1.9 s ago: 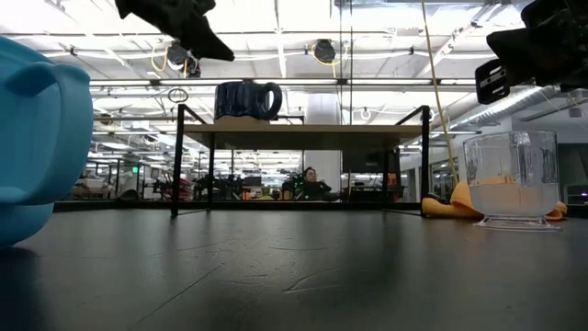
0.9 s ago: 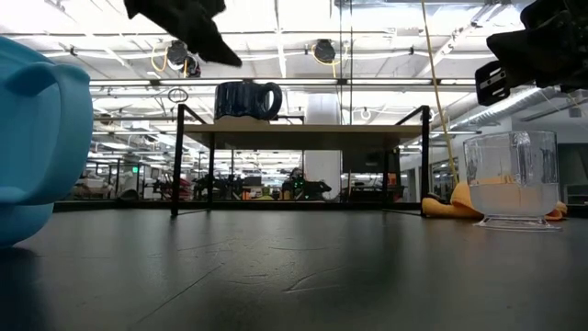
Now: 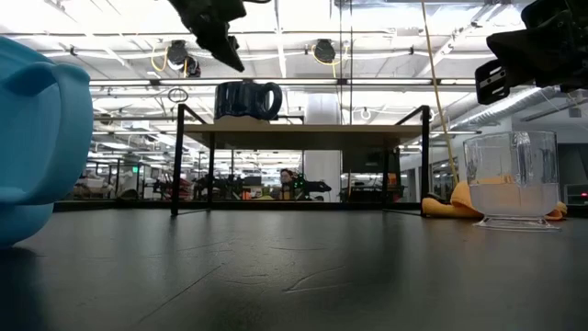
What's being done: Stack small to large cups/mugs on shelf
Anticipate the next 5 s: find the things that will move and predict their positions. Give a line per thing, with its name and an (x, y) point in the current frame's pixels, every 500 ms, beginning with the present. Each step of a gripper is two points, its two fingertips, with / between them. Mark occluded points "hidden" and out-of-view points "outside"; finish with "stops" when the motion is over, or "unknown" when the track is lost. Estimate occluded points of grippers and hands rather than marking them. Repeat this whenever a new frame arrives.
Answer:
left gripper: (243, 71)/(241, 69) (243, 77)/(244, 76) (236, 81)/(242, 81) (230, 86)/(238, 86) (227, 90)/(236, 90) (229, 91)/(235, 91) (231, 92)/(235, 92) (231, 94)/(235, 93) (228, 95)/(232, 93) (224, 93)/(229, 92) (219, 83)/(223, 82)
right gripper: (487, 40)/(492, 45) (487, 40)/(492, 45) (487, 40)/(492, 45) (487, 40)/(492, 45) (487, 40)/(492, 45) (487, 40)/(492, 45) (487, 40)/(492, 45) (487, 40)/(492, 45) (487, 38)/(492, 43) (487, 27)/(492, 31) (487, 23)/(492, 25)

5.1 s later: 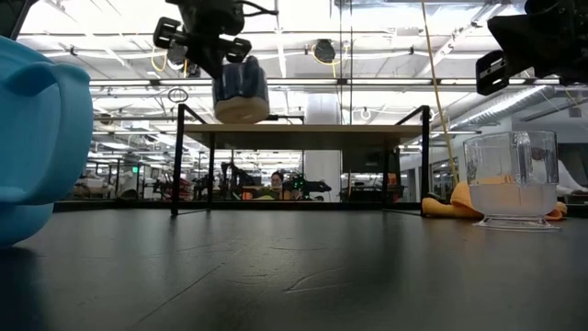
dark blue ceramic mug: (241, 92) (240, 92) (241, 96) (241, 98) (244, 99) (244, 99) (245, 99) (246, 99) (248, 99) stops
left gripper: (218, 80)/(222, 79) (213, 78)/(220, 78) (212, 86)/(218, 85) (212, 91)/(218, 90) (214, 93)/(220, 92) (214, 93)/(221, 92) (216, 93)/(222, 92) (218, 93)/(223, 92) (219, 93)/(225, 92) (223, 93)/(228, 92) (226, 93)/(231, 92)
right gripper: (487, 22)/(492, 24) (487, 22)/(492, 24) (489, 12)/(495, 12) (490, 7)/(495, 7) (490, 7)/(495, 7) (489, 8)/(494, 8) (488, 11)/(493, 11) (483, 23)/(489, 23) stops

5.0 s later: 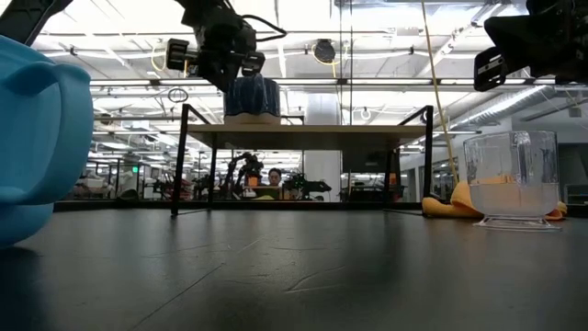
left gripper: (226, 93)/(231, 92) (232, 94)/(239, 92) (238, 95)/(246, 93) (253, 70)/(259, 67) (273, 28)/(277, 25) (248, 22)/(258, 15) (223, 17)/(240, 6) (216, 17)/(234, 5) (217, 17)/(233, 3) (215, 17)/(231, 0) outside
right gripper: (483, 23)/(489, 23) (483, 23)/(489, 23) (483, 23)/(489, 23) (483, 23)/(489, 23) (483, 23)/(489, 23) (485, 15)/(490, 15) (486, 7)/(491, 6) (455, 39)/(460, 37) (420, 36)/(423, 33) (372, 54)/(374, 43) (345, 65)/(346, 51)

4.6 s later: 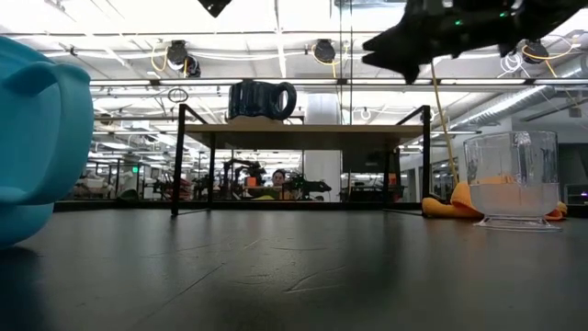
right gripper: (362, 60)/(363, 46) (340, 66)/(342, 52) (319, 72)/(320, 58) (309, 79)/(310, 65) (302, 87)/(302, 72) (298, 88)/(298, 73) (295, 88)/(296, 72) (291, 88)/(292, 72) (283, 88)/(281, 70) (276, 86)/(274, 68) (273, 83)/(272, 64)

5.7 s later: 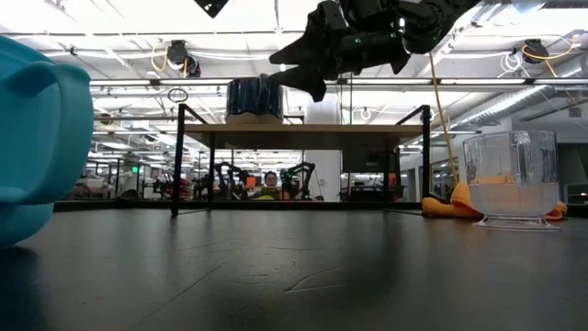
right gripper: (268, 79)/(269, 59) (262, 82)/(266, 61) (261, 72)/(262, 51) (262, 78)/(263, 56) (268, 67)/(271, 46) (275, 55)/(279, 35) (315, 30)/(323, 7) (351, 11)/(361, 2) (392, 0)/(407, 0) (411, 6)/(431, 0) (425, 11)/(449, 0)

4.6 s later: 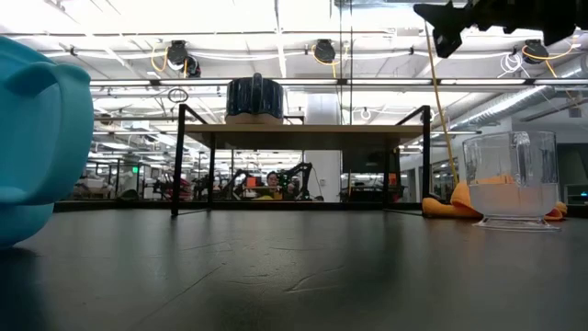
left gripper: outside outside outside (110, 0)/(127, 9) (127, 42)/(140, 53) (123, 56)/(137, 67) (118, 68)/(134, 79) (111, 72)/(128, 84) (103, 67)/(122, 79) (101, 68)/(120, 80) (92, 75)/(112, 84)
right gripper: (413, 7)/(435, 0) (427, 13)/(451, 1) (439, 31)/(465, 11) (451, 49)/(480, 21) (447, 57)/(472, 32) (442, 71)/(463, 48) (442, 79)/(463, 58) (442, 84)/(463, 64) (442, 85)/(463, 65) (442, 97)/(463, 78) (443, 110)/(459, 95)

